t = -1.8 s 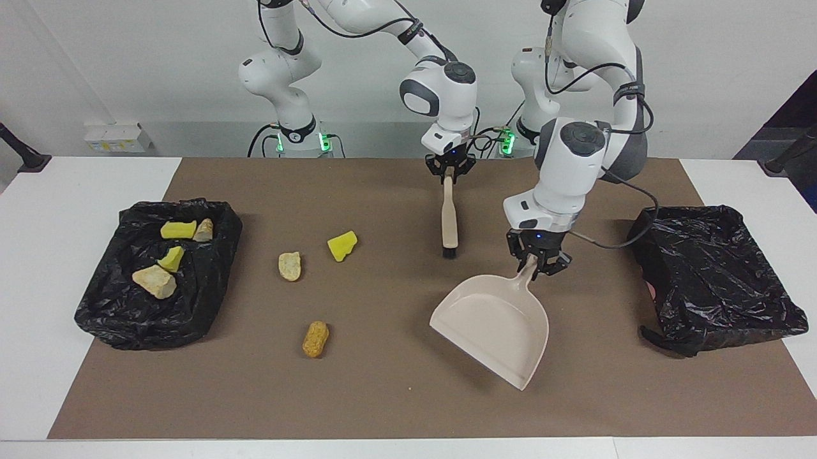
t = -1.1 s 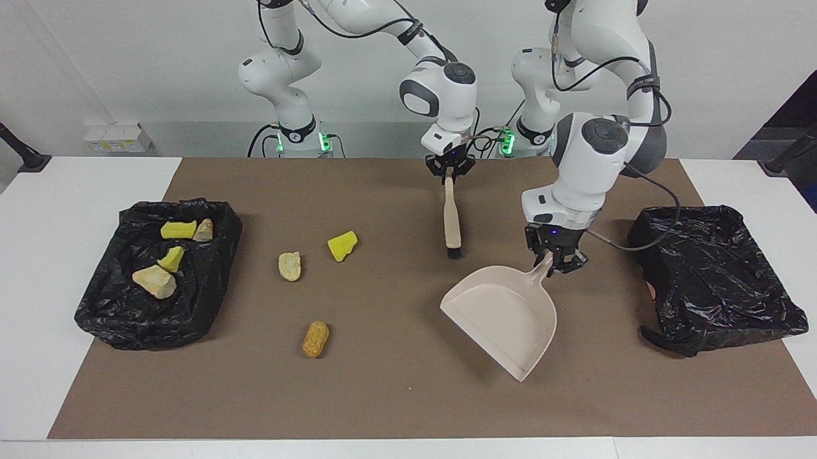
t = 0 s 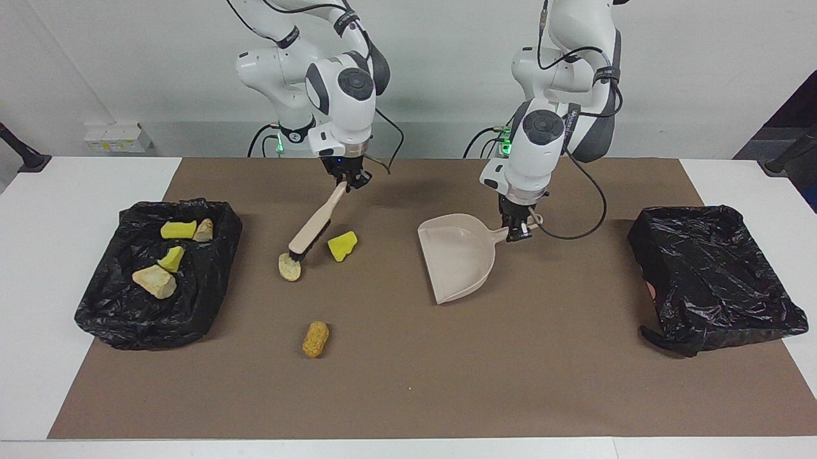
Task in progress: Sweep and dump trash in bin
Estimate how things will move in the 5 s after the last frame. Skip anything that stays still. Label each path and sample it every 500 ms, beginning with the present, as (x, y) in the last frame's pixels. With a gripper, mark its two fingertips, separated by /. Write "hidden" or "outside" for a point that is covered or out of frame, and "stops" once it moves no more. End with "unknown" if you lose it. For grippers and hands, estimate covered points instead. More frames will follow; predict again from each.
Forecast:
beige hand brush: (317, 222) (277, 228) (293, 229) (348, 226) (371, 237) (414, 252) (451, 228) (438, 242) (425, 255) (429, 264) (446, 258)
beige dustpan: (460, 254) (464, 251) (470, 251) (472, 251) (472, 251) (472, 251) (474, 253) (474, 253) (474, 254) (475, 258) (476, 261)
yellow sponge piece: (342, 245) (342, 245) (346, 243) (365, 238) (388, 244) (434, 254) (468, 233) (468, 235) stops
pale bread chunk: (290, 265) (290, 265) (303, 265) (354, 265) (380, 275) (424, 291) (442, 282) (443, 283) (444, 284) (449, 280) (465, 269)
robot's left gripper: (504, 231)/(509, 241) (512, 231)/(516, 240) (518, 231)/(523, 240) stops
robot's right gripper: (335, 188)/(343, 193) (301, 193)/(309, 198) (311, 194)/(319, 197) (359, 186)/(367, 188) (385, 203)/(394, 204) (414, 213)/(423, 213) (444, 188)/(453, 186) (442, 185)/(451, 183) (405, 226)/(414, 224) (419, 227)/(427, 225) (431, 215)/(439, 212)

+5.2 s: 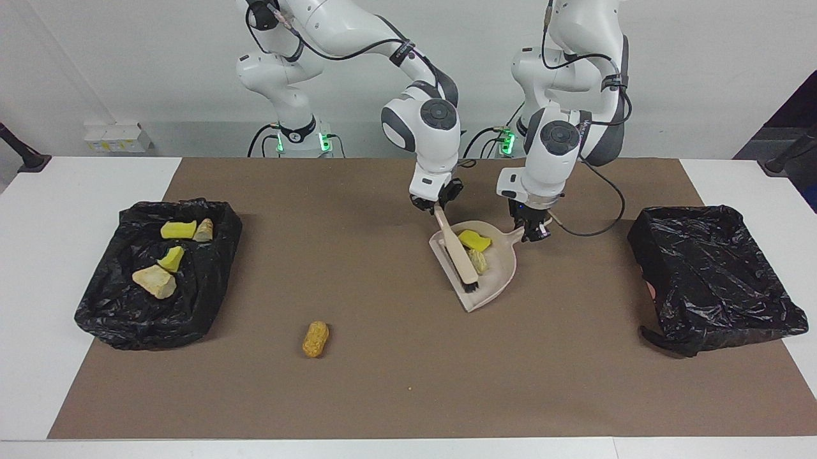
beige hand brush: (456, 250) (390, 293) (320, 329) (307, 337) (357, 316) (426, 284) (449, 269) (452, 257) (442, 230) (442, 196) (439, 186)
beige dustpan: (476, 261) (476, 262) (476, 263) (476, 263) (476, 263) (476, 264) (477, 264) (479, 265) (502, 271) (545, 275) (627, 273)
yellow sponge piece: (474, 240) (473, 241) (472, 241) (472, 241) (472, 241) (473, 242) (474, 243) (474, 244) (492, 249) (528, 254) (600, 254)
pale bread chunk: (476, 261) (475, 265) (475, 265) (475, 265) (475, 266) (475, 266) (478, 266) (484, 266) (506, 273) (551, 277) (630, 275)
golden brown nugget: (315, 338) (315, 338) (315, 338) (327, 334) (375, 313) (442, 280) (462, 268) (470, 265) (489, 276) (533, 284) (617, 286)
robot's left gripper: (518, 232)/(525, 241) (518, 233)/(525, 241) (518, 233)/(525, 242) (518, 233)/(525, 242) (518, 233)/(525, 242) (518, 233)/(525, 241) (518, 233)/(525, 242) (522, 235)/(529, 243) (530, 236)/(538, 244) (572, 230)/(583, 237) (648, 220)/(662, 225)
robot's right gripper: (426, 220)/(435, 217) (379, 250)/(389, 248) (303, 280)/(314, 279) (279, 290)/(290, 289) (339, 274)/(349, 271) (402, 243)/(411, 239) (428, 224)/(436, 220) (424, 215)/(433, 211) (422, 195)/(432, 193) (430, 158)/(438, 157) (427, 152)/(435, 152)

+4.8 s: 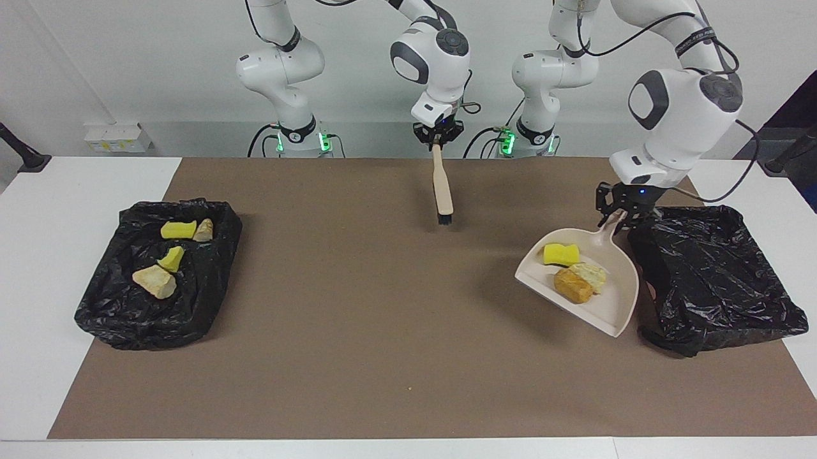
beige dustpan: (582, 275) (694, 271) (734, 267) (762, 241) (779, 244) (794, 252) (792, 257) (789, 258) (786, 258) (775, 265) (687, 299)
yellow sponge piece: (560, 254) (659, 255) (695, 253) (731, 225) (739, 236) (758, 243) (750, 257) (744, 265) (729, 302) (735, 308) hidden
pale bread chunk: (587, 277) (695, 272) (730, 269) (732, 252) (710, 272) (710, 272) (710, 272) (710, 272) (710, 272) (710, 272) hidden
golden brown nugget: (572, 286) (686, 286) (722, 284) (698, 269) (683, 277) (683, 277) (683, 277) (683, 277) (683, 277) (683, 277) hidden
robot's left gripper: (617, 224)/(630, 230) (699, 216)/(714, 219) (777, 189)/(794, 192) (800, 182)/outside outside outside outside outside outside (788, 204)/(808, 209) (683, 233)/(701, 235)
robot's right gripper: (431, 150)/(439, 149) (424, 154)/(432, 154) (425, 153)/(433, 153) (423, 154)/(436, 154) (427, 163)/(447, 163) (392, 199)/(421, 200) (334, 227)/(371, 232) (303, 218)/(343, 225) (259, 190)/(302, 197) (234, 149)/(278, 158) (212, 139)/(257, 146)

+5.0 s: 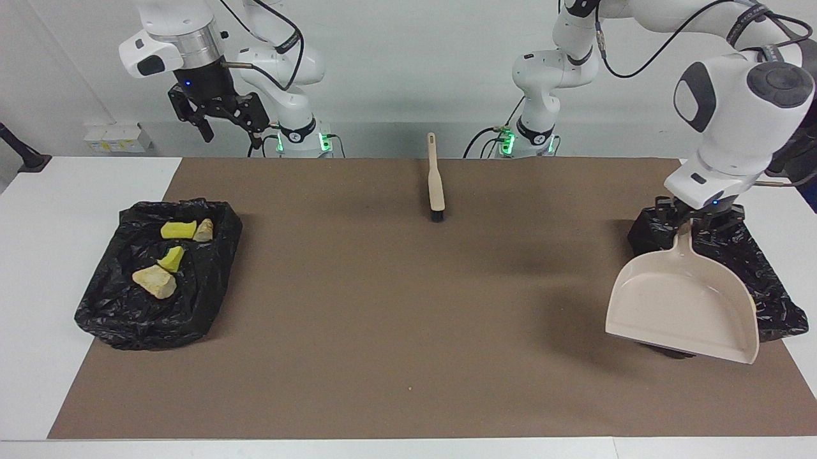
beige dustpan: (683, 301) (563, 302) (470, 303) (436, 303) (426, 302) stops
robot's left gripper: (679, 234)/(696, 236) (552, 244)/(566, 244) (446, 249)/(458, 249) (428, 254)/(440, 255) (418, 256)/(435, 258) (456, 261)/(493, 258) (523, 253)/(561, 250) (582, 230)/(622, 228) (597, 200)/(639, 198) (615, 172)/(659, 170) (614, 168)/(659, 168)

